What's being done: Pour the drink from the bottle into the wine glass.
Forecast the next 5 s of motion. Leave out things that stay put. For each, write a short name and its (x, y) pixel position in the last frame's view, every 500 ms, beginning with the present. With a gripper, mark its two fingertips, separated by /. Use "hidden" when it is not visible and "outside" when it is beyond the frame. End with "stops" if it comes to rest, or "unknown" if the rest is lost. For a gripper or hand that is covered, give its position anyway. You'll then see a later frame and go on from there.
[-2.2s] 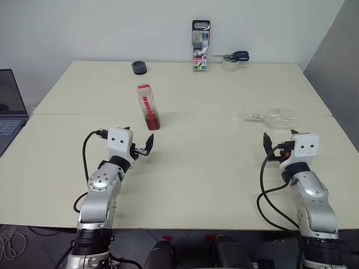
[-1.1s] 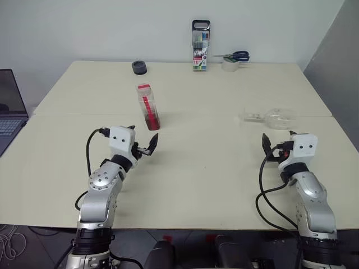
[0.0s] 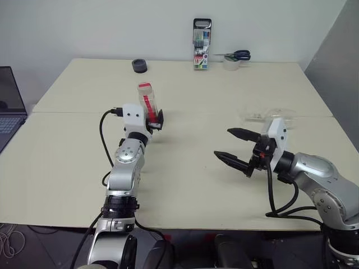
clear drink bottle with red stripe: (149, 106) (149, 106) (149, 106) (150, 106) (162, 109) (193, 126) (210, 139) (211, 144) (211, 151) (210, 146) (209, 142)
bottle cap with red stripe: (145, 86) (145, 86) (145, 86) (146, 86) (159, 89) (193, 105) (213, 118) (215, 124) (217, 133) (215, 128) (213, 123)
left gripper: (139, 108)/(162, 109) (137, 99)/(160, 100) (138, 94)/(161, 95) (141, 92)/(160, 93) (155, 96)/(170, 97) (195, 110)/(203, 121) (218, 122)/(220, 139) (220, 129)/(222, 146) (223, 136)/(225, 153) (220, 132)/(222, 147) (217, 128)/(220, 143)
right gripper: (214, 152)/(227, 130) (210, 141)/(224, 119) (207, 137)/(220, 115) (207, 136)/(221, 115) (209, 137)/(224, 115) (206, 129)/(225, 108) (201, 123)/(218, 107) (199, 127)/(209, 115) (203, 143)/(204, 127) (201, 130)/(216, 115) (199, 120)/(224, 106)

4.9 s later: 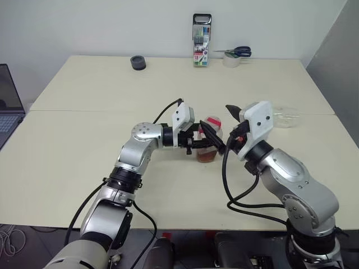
bottle cap with red stripe: (213, 123) (215, 125) (217, 127) (218, 127) (220, 124) (221, 125) (220, 126) (217, 125) stops
left gripper: (217, 128)/(219, 143) (219, 129)/(221, 145) stops
right gripper: (200, 120)/(225, 105) (202, 125)/(221, 110) (205, 132)/(217, 114) (209, 131)/(223, 109) (202, 123)/(225, 108) (205, 116)/(221, 108) (203, 120)/(215, 112) (205, 125)/(217, 106) (205, 125)/(223, 103) (201, 125)/(225, 108) (211, 130)/(233, 112)

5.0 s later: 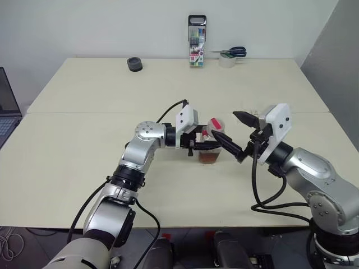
clear drink bottle with red stripe: (211, 143) (211, 143) (210, 143) (210, 143) (209, 143) (209, 143) (209, 144) (209, 144) (207, 143) (190, 134) (160, 119)
bottle cap with red stripe: (215, 125) (215, 124) (214, 125) (214, 125) (213, 125) (213, 125) (213, 125) (215, 124) (229, 127) (260, 159) (264, 166)
left gripper: (221, 128)/(224, 145) (219, 128)/(222, 144) (218, 128)/(221, 145) (218, 128)/(220, 145) (218, 128)/(220, 145) (218, 128)/(220, 145) (218, 129)/(220, 145) (218, 130)/(220, 146) (216, 129)/(219, 145) (197, 118)/(202, 132) (159, 101)/(171, 112)
right gripper: (211, 130)/(233, 112) (203, 129)/(223, 109) (205, 128)/(227, 110) (208, 130)/(229, 111) (210, 131)/(232, 113) (210, 131)/(230, 112) (208, 132)/(227, 113) (205, 130)/(218, 116) (216, 129)/(227, 119) (248, 159)/(262, 153) (249, 166)/(270, 156)

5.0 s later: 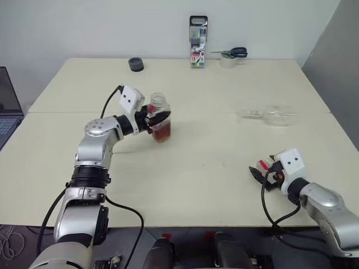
clear drink bottle with red stripe: (160, 119) (137, 117) (121, 118) (115, 118) (115, 118) (115, 118) (115, 118) (113, 119) stops
clear wine glass: (269, 115) (266, 114) (267, 114) (267, 114) (267, 114) (267, 114) (267, 114) (265, 114) (262, 113) (256, 111) (241, 107)
left gripper: (159, 101)/(171, 112) (135, 103)/(150, 112) (119, 109)/(138, 116) (109, 113)/(133, 118) (107, 123)/(131, 129) (114, 131)/(137, 141) (159, 131)/(174, 149) (170, 127)/(183, 148) (175, 124)/(186, 147) (176, 126)/(187, 149) (176, 130)/(186, 153)
right gripper: (249, 166)/(270, 156) (212, 153)/(230, 136) (179, 146)/(195, 125) (167, 145)/(181, 122) (175, 151)/(189, 130) (197, 153)/(210, 138) (233, 120)/(239, 131) (240, 108)/(245, 121) (243, 101)/(248, 115) (240, 106)/(244, 113) (230, 114)/(235, 115)

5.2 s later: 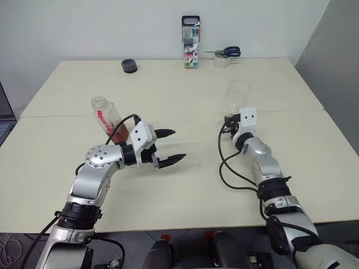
clear drink bottle with red stripe: (111, 120) (106, 122) (109, 120) (111, 120) (111, 120) (111, 120) (115, 119) stops
clear wine glass: (234, 105) (207, 112) (179, 120) (169, 122) (172, 122) (172, 122) (176, 122) stops
left gripper: (176, 132)/(186, 154) (159, 132)/(174, 151) (147, 132)/(165, 149) (138, 131)/(158, 147) (138, 124)/(159, 140) (137, 122)/(159, 136) (114, 136)/(141, 143) (104, 130)/(130, 139) (103, 130)/(127, 136) (102, 126)/(126, 132) (105, 119)/(127, 126)
right gripper: (225, 117)/(232, 116) (198, 125)/(205, 123) (173, 133)/(179, 131) (166, 140)/(176, 132) (165, 143)/(181, 129) (183, 157)/(195, 140) (201, 169)/(209, 142) (194, 166)/(203, 139) (191, 164)/(202, 137) (191, 164)/(201, 136) (190, 161)/(201, 133)

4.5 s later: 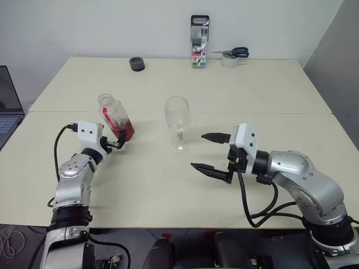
clear drink bottle with red stripe: (117, 118) (117, 118) (124, 116) (138, 98) (148, 88) (150, 81) (150, 77) (148, 75) (147, 75) (148, 73) (147, 70)
left gripper: (102, 126)/(126, 132) (105, 119)/(127, 126) (115, 115)/(134, 121) (135, 90)/(146, 104) (148, 77)/(150, 95) (149, 70)/(147, 89) (149, 64)/(146, 85) (147, 60)/(144, 82) (146, 60)/(143, 81) (148, 58)/(144, 80) (146, 54)/(142, 76)
right gripper: (191, 164)/(201, 136) (190, 161)/(201, 133) (192, 155)/(205, 128) (202, 142)/(216, 117) (205, 136)/(221, 111) (203, 136)/(218, 111) (201, 136)/(216, 111) (200, 135)/(215, 111) (199, 137)/(214, 112) (199, 141)/(213, 117) (198, 142)/(213, 117)

